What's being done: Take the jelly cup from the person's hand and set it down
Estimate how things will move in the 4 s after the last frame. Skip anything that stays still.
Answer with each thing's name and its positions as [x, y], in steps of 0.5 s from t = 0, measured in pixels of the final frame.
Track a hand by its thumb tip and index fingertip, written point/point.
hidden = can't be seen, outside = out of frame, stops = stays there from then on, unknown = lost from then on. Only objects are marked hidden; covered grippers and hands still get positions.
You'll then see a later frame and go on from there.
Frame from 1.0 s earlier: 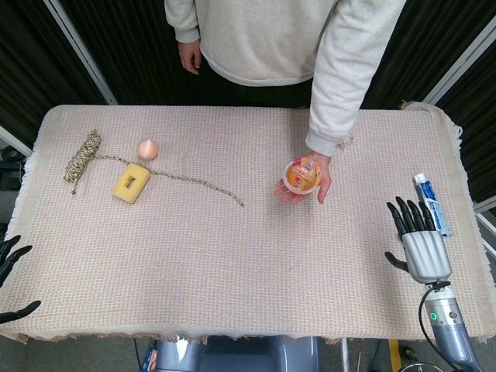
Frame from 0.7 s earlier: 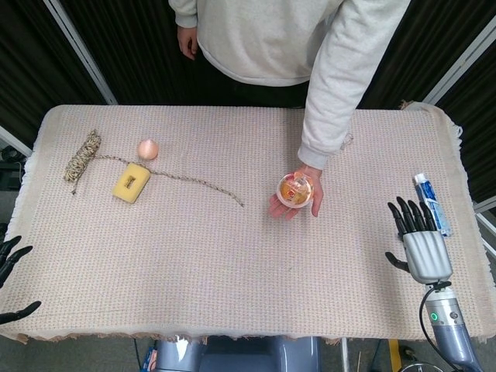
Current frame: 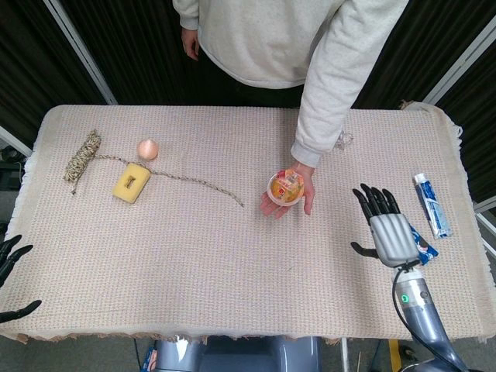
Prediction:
orange jelly cup: [285, 188] [284, 187] [284, 187] [283, 186] [283, 186] [290, 187] [327, 206] [344, 236] [332, 239]
right robot hand: [351, 243]/[353, 189] [295, 220]/[291, 167] [270, 215]/[266, 167] [273, 208]/[270, 165] [275, 204]/[273, 169] [281, 205]/[280, 170] [317, 222]/[317, 187] [336, 251]/[336, 216] [330, 256]/[329, 212]
human hand on the right: [308, 215]/[277, 218] [308, 213]/[276, 217] [308, 212]/[276, 217] [306, 212]/[273, 216] [306, 212]/[270, 215] [304, 212]/[268, 217] [304, 212]/[268, 215] stops

